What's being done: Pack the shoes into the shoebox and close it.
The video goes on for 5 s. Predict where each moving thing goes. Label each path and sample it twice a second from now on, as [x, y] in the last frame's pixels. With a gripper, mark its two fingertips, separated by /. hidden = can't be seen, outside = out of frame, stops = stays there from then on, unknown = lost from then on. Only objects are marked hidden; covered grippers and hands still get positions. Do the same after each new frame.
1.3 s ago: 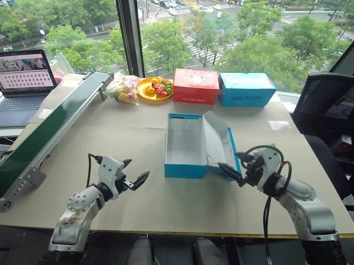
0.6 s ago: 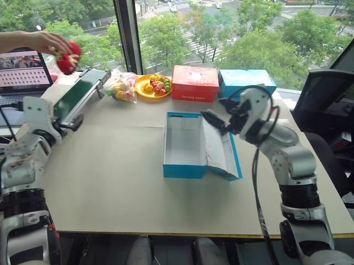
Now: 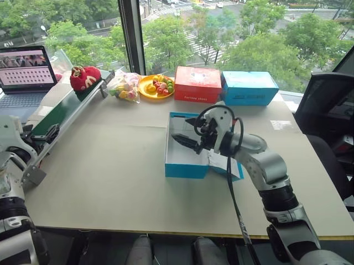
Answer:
red shoe with cream logo: [85, 78] [68, 94] [52, 110] [34, 127] [28, 134] [76, 109] [149, 80] [191, 74] [204, 82] [204, 95] [201, 111]
left gripper: [33, 125]/[59, 125] [24, 130]/[50, 130] [15, 135]/[41, 136] [6, 141]/[32, 142] [11, 144]/[27, 147] [64, 117]/[74, 121] [132, 89]/[141, 93] [169, 84]/[179, 89] [180, 93]/[190, 98] [178, 105]/[188, 111] [159, 115]/[172, 126]
right gripper: [185, 120]/[171, 135] [188, 120]/[174, 134] [191, 120]/[176, 134] [194, 120]/[179, 134] [197, 121]/[181, 134] [198, 107]/[182, 116] [191, 89]/[180, 91] [192, 85]/[184, 85] [204, 88]/[197, 87] [211, 89]/[205, 87] [208, 104]/[204, 105]

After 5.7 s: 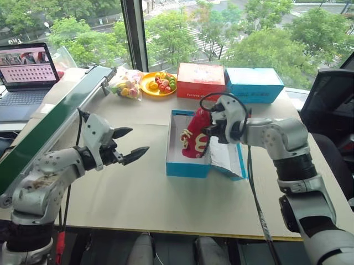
red shoe with cream logo: [197, 134] [199, 144] [200, 149] [200, 149] [200, 149] [200, 149] [201, 149] [201, 149] [204, 150] [203, 149] [200, 149]
red shoe with cream logo: hidden hidden [55, 55] [73, 72] [63, 88] [53, 103] [39, 120] [25, 138] [33, 144] [108, 126] [163, 101]
blue shoebox with hinged lid: [203, 145] [206, 148] [208, 150] [208, 150] [207, 150] [207, 150] [208, 150] [209, 150] [211, 150] [210, 150] [208, 149]
left gripper: [133, 129]/[149, 147] [131, 134]/[149, 150] [125, 136]/[145, 151] [84, 128]/[105, 138] [48, 119]/[71, 125] [21, 115]/[44, 117] [15, 127]/[36, 129] [10, 139]/[29, 142] [26, 142]/[37, 145] [103, 126]/[109, 128] [158, 102]/[163, 104]
right gripper: [204, 126]/[201, 131] [200, 127]/[197, 133] [195, 120]/[190, 128] [189, 111]/[180, 126] [180, 119]/[169, 133] [174, 125]/[160, 137] [178, 125]/[164, 137] [181, 125]/[167, 137] [183, 124]/[169, 135] [185, 119]/[171, 125] [182, 119]/[174, 120]

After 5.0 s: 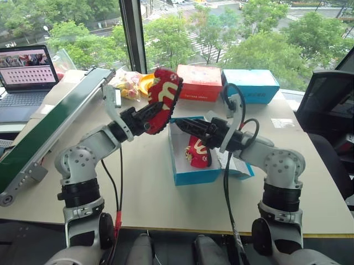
red shoe with cream logo: [163, 101] [178, 114] [179, 112] [176, 112] [182, 111] [197, 108] [188, 131] [184, 138] [179, 137] [184, 143] [181, 144]
left gripper: [158, 102]/[163, 104] [173, 114]/[178, 116] [174, 112]/[179, 114] [173, 111]/[179, 113] [171, 114]/[177, 115] [163, 124]/[167, 125] [152, 135]/[165, 148] [148, 143]/[162, 159] [142, 150]/[157, 167] stops
right gripper: [182, 119]/[174, 120] [184, 108]/[178, 111] [191, 109]/[187, 111] [189, 108]/[186, 110] [194, 106]/[191, 107] [209, 102]/[206, 104] [200, 121]/[197, 124] [196, 128]/[193, 130] [190, 128]/[188, 130] [195, 134]/[192, 136] [189, 137]/[186, 140]

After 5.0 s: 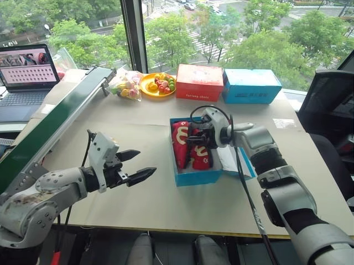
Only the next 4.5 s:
red shoe with cream logo: [201, 150] [202, 150] [202, 150] [202, 150] [207, 144] hidden hidden hidden hidden hidden
blue shoebox with hinged lid: [209, 150] [210, 150] [210, 150] [210, 149] [213, 142] [202, 141] stops
left gripper: [141, 152]/[157, 168] [141, 145]/[154, 162] [155, 137]/[163, 156] [153, 136]/[160, 156] [152, 139]/[159, 158] [149, 139]/[157, 159] [147, 144]/[158, 162] [144, 144]/[157, 160] [139, 139]/[154, 154] [134, 146]/[150, 159]
right gripper: [189, 137]/[186, 140] [222, 120]/[211, 128] [237, 173]/[233, 176] [234, 181]/[231, 182] [241, 152]/[238, 154] [247, 120]/[243, 120] [189, 113]/[186, 115] [214, 128]/[204, 132] [253, 139]/[236, 144] [273, 156]/[253, 158]

